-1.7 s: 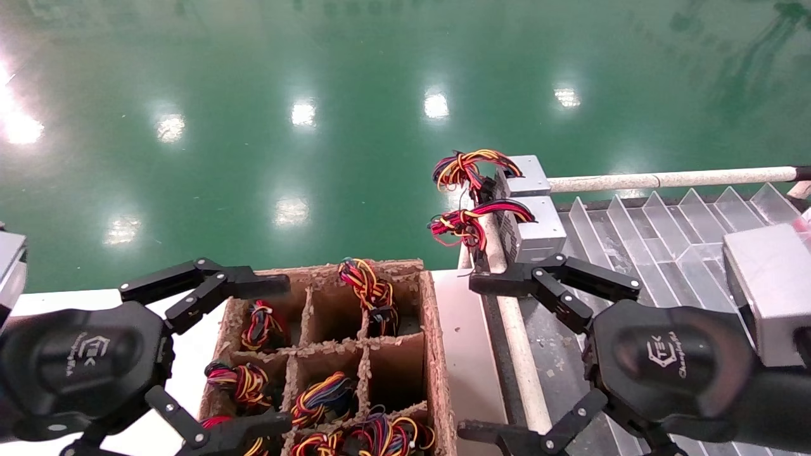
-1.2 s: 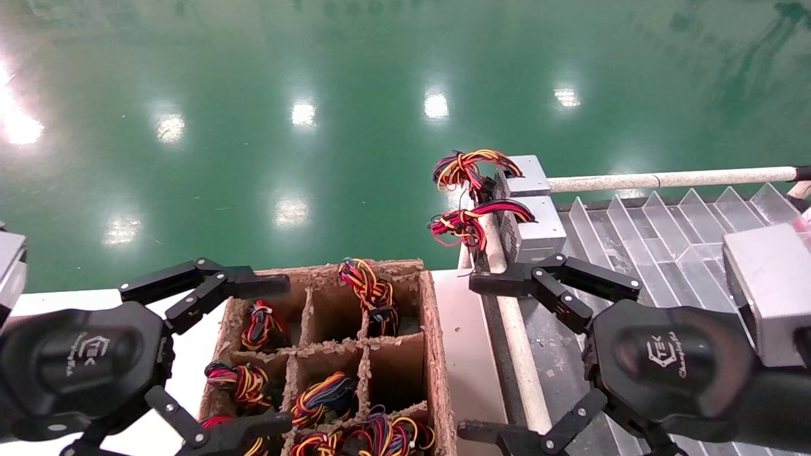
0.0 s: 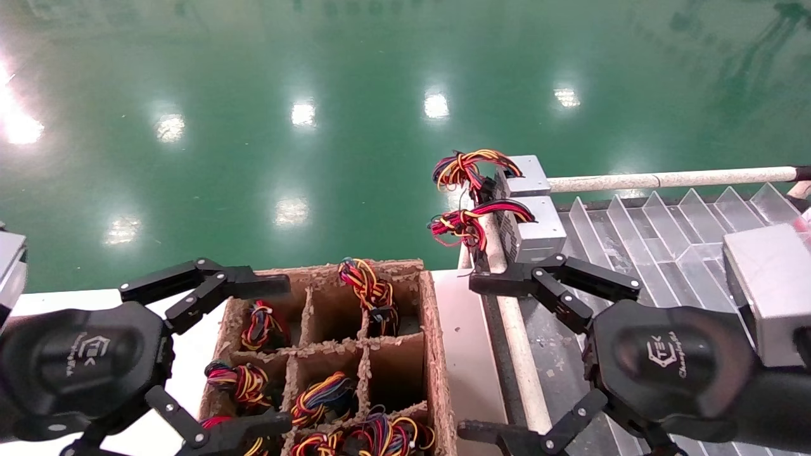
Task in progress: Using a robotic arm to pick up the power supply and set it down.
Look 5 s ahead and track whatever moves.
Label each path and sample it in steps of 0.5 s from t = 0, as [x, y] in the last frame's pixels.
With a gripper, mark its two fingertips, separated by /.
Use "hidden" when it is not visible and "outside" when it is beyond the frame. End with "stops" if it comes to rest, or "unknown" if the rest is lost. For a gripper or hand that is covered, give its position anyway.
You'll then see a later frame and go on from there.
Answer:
grey power supply with coloured cables: [383, 314] [383, 314] [383, 314] [383, 314] [383, 314] [386, 305] [393, 284] [401, 262] [447, 262] [519, 275] [590, 289]
robot's left gripper: [287, 424]/[288, 286] [291, 418]/[291, 289] [304, 394]/[302, 304] [313, 364]/[312, 326] [314, 349]/[314, 340] stops
robot's right gripper: [485, 429]/[487, 311] [444, 366]/[456, 278] [370, 299]/[392, 244] [345, 294]/[369, 248] [325, 328]/[340, 285] [345, 314]/[351, 295] [356, 294]/[359, 287] [365, 200]/[368, 193] [485, 96]/[488, 87] [628, 134]/[631, 125] [615, 176]/[619, 169]

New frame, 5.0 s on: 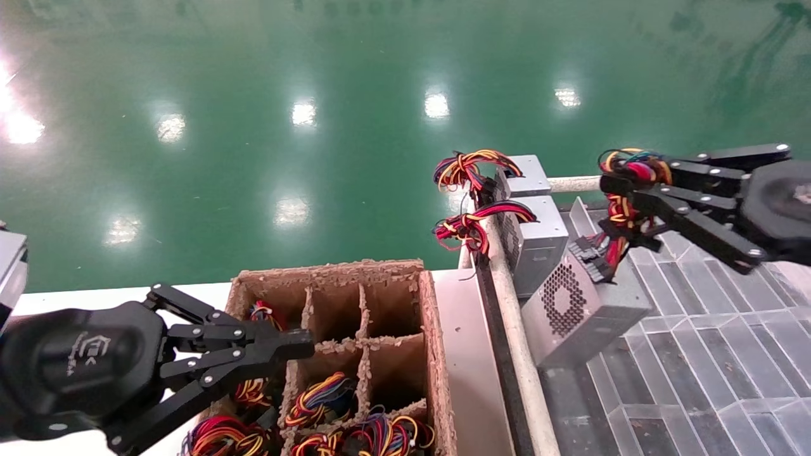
grey power supply with coloured cables: [590, 289] [576, 284] [561, 280] [547, 279] [535, 281] stops
robot's left gripper: [314, 348]/[314, 341] [314, 348]/[314, 341] [314, 348]/[314, 341] [314, 348]/[314, 341] [314, 348]/[314, 341] [314, 349]/[314, 340] [313, 365]/[311, 326] [304, 394]/[302, 304] [291, 418]/[290, 289] stops
robot's right gripper: [615, 176]/[619, 169] [552, 178]/[555, 172] [536, 198]/[539, 192] [531, 187]/[538, 173] [515, 202]/[531, 162] [503, 256]/[523, 189] [493, 310]/[509, 227] [486, 375]/[495, 274] [485, 437]/[487, 316] stops

